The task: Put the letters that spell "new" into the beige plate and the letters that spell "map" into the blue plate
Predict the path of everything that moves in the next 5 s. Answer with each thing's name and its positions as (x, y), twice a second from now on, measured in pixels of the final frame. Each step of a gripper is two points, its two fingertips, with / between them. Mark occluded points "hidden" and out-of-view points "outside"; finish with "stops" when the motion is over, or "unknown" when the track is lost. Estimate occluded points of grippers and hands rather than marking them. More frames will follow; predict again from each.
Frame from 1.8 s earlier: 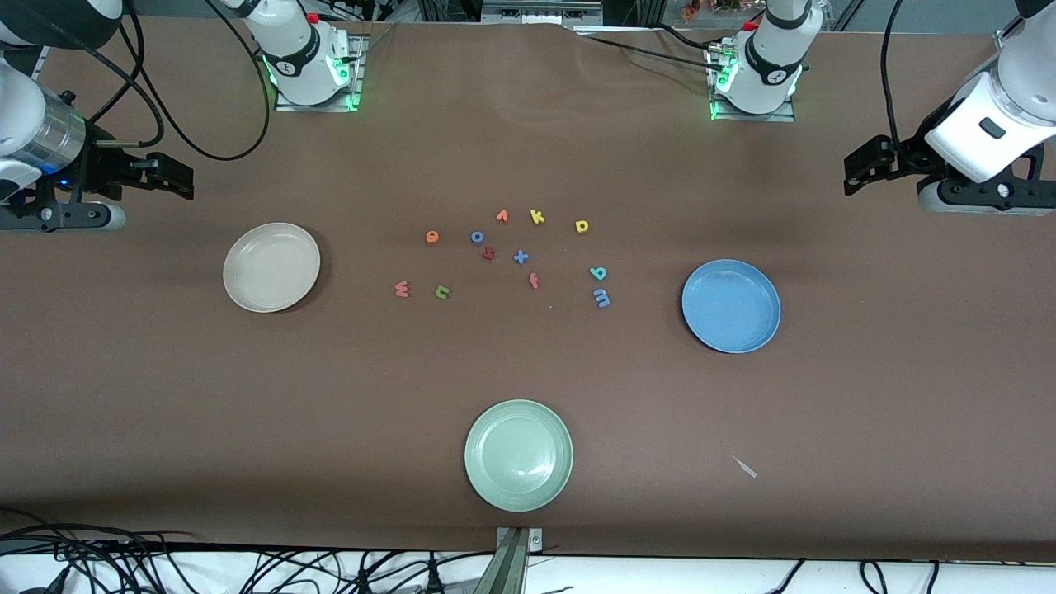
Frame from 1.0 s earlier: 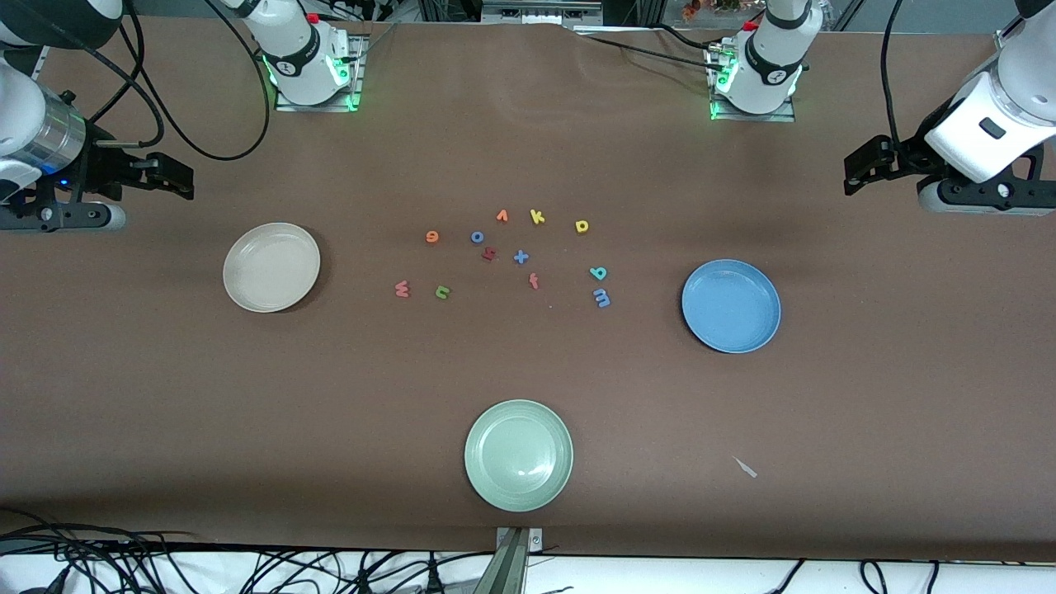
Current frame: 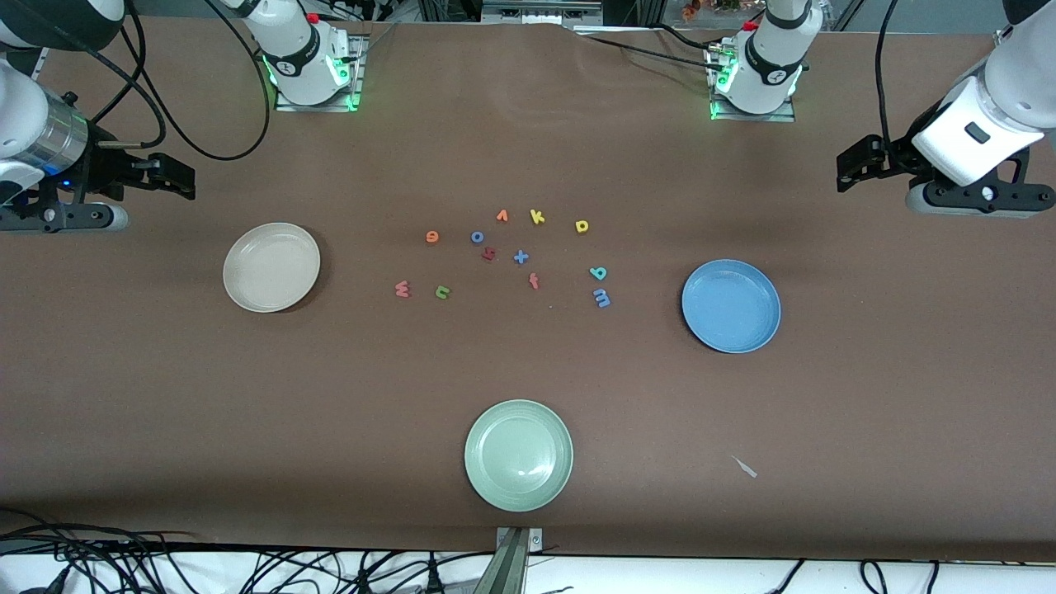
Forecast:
robot's left gripper: (840, 185)/(907, 188) (769, 243)/(827, 251) (664, 294)/(713, 303) (608, 299)/(653, 292) (596, 307)/(636, 294) (582, 293)/(615, 285) (593, 292)/(612, 287) (601, 295)/(613, 292) (669, 288)/(682, 285) (721, 289)/(737, 286) (678, 291)/(723, 286)
robot's right gripper: (126, 195)/(191, 194) (149, 204)/(212, 201) (268, 248)/(322, 235) (338, 280)/(385, 269) (377, 280)/(420, 276) (379, 284)/(421, 281) (381, 288)/(418, 285) (385, 292)/(416, 290) (395, 293)/(407, 292) (340, 294)/(353, 292) (285, 283)/(297, 278)

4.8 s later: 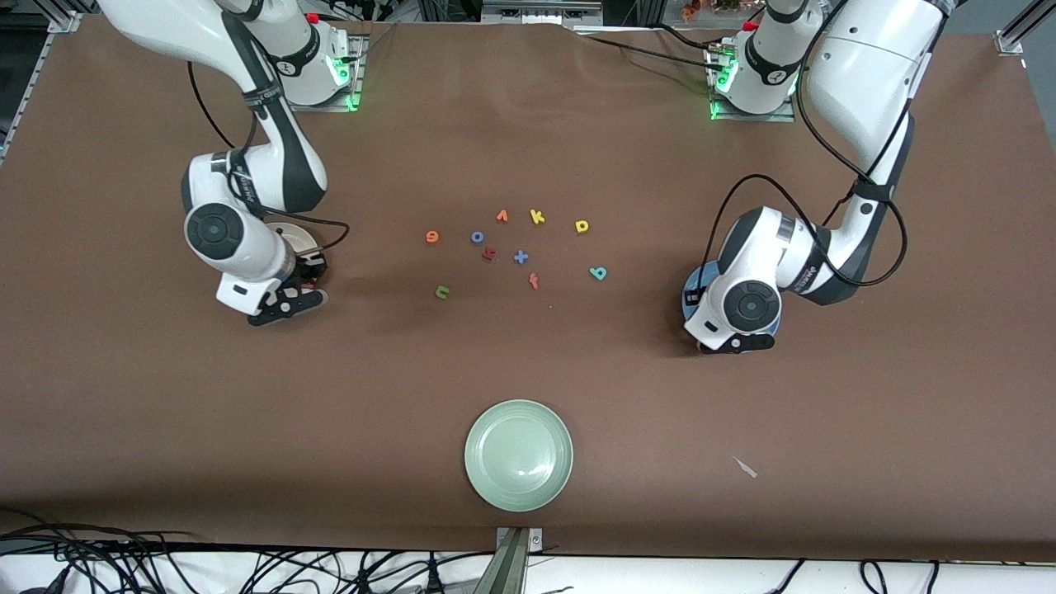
robot's left gripper: (700, 291)/(737, 287) (644, 289)/(688, 280) (597, 292)/(633, 270) (581, 286)/(614, 262) (587, 280)/(610, 263) (592, 275)/(601, 267) (612, 279)/(622, 271) (668, 286)/(681, 280) (704, 294)/(717, 290) (728, 296)/(741, 293) (722, 290)/(735, 287)
robot's right gripper: (297, 285)/(310, 281) (276, 280)/(297, 272) (309, 277)/(355, 274) (382, 284)/(423, 297) (422, 284)/(461, 299) (423, 288)/(459, 302) (429, 290)/(455, 300) (433, 292)/(452, 298) (435, 292)/(448, 296) (425, 291)/(437, 293) (362, 286)/(375, 286)

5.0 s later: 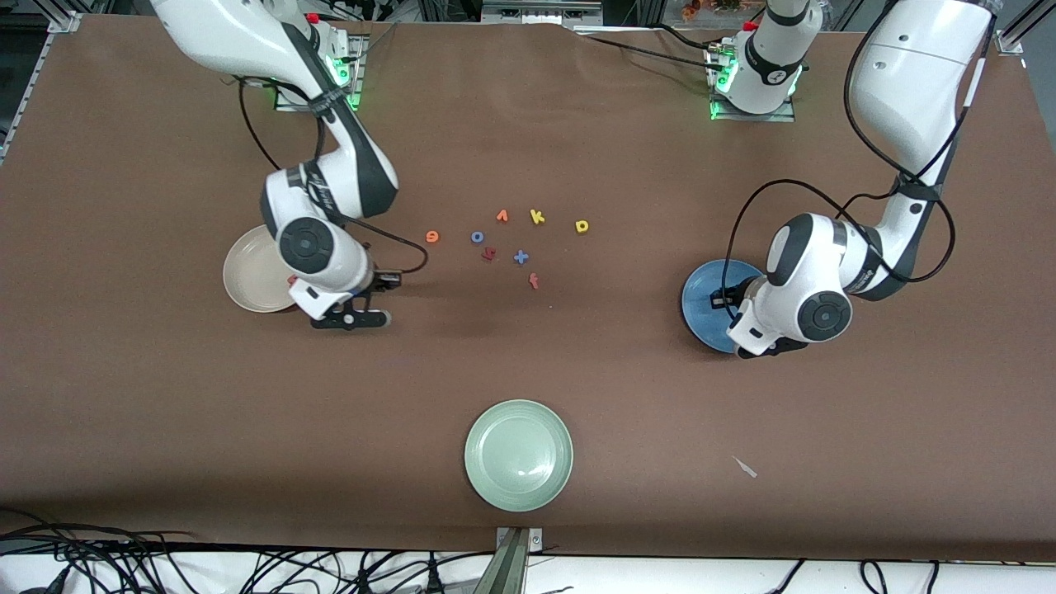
robot's left gripper: (723, 290)/(736, 287) (705, 290)/(737, 285) (647, 270)/(691, 259) (588, 235)/(631, 226) (569, 222)/(610, 218) (564, 216)/(601, 212) (570, 222)/(603, 218) (577, 225)/(590, 223) (578, 228)/(589, 226) (608, 240)/(621, 238) (677, 270)/(691, 270)
robot's right gripper: (366, 287)/(379, 287) (295, 275)/(308, 272) (264, 269)/(285, 263) (305, 259)/(349, 253) (376, 248)/(417, 249) (401, 236)/(442, 239) (407, 234)/(443, 236) (416, 235)/(442, 236) (419, 237)/(442, 238) stops

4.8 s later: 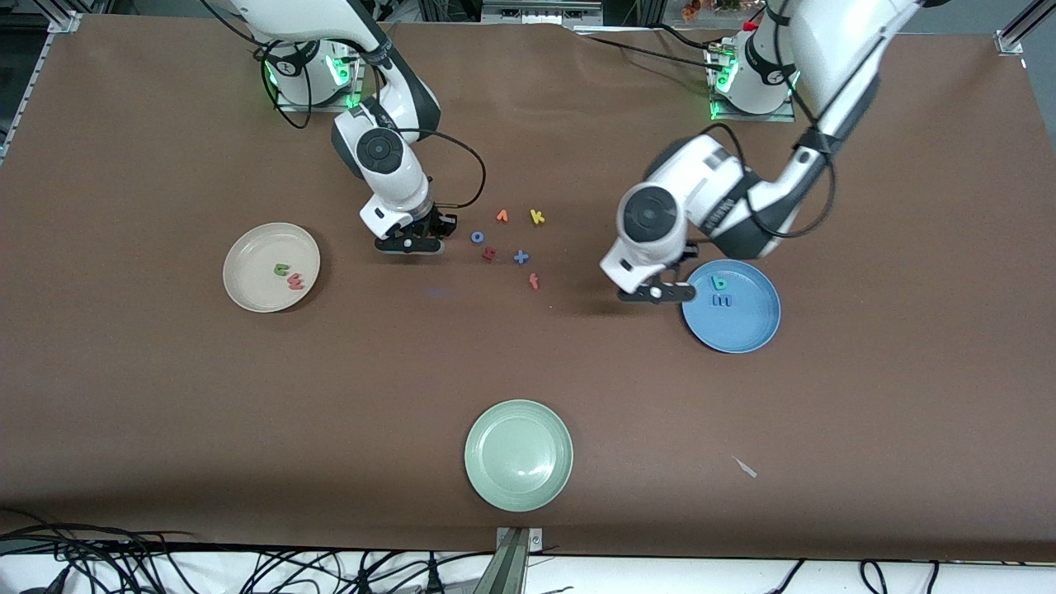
robot's left gripper: (653, 259)/(667, 258) (699, 285)/(713, 286) (695, 293)/(717, 295) (696, 306)/(746, 309) (758, 274)/(823, 275) (854, 240)/(924, 248) (869, 233)/(937, 237) (861, 211)/(928, 211) (852, 204)/(919, 205) stops
robot's right gripper: (427, 238)/(439, 239) (409, 245)/(421, 245) (330, 265)/(343, 263) (273, 272)/(289, 269) (248, 268)/(294, 258) (227, 238)/(281, 228) (205, 223)/(263, 212) (164, 239)/(226, 229) (126, 218)/(191, 210) (113, 200)/(179, 193) (111, 197)/(176, 191)

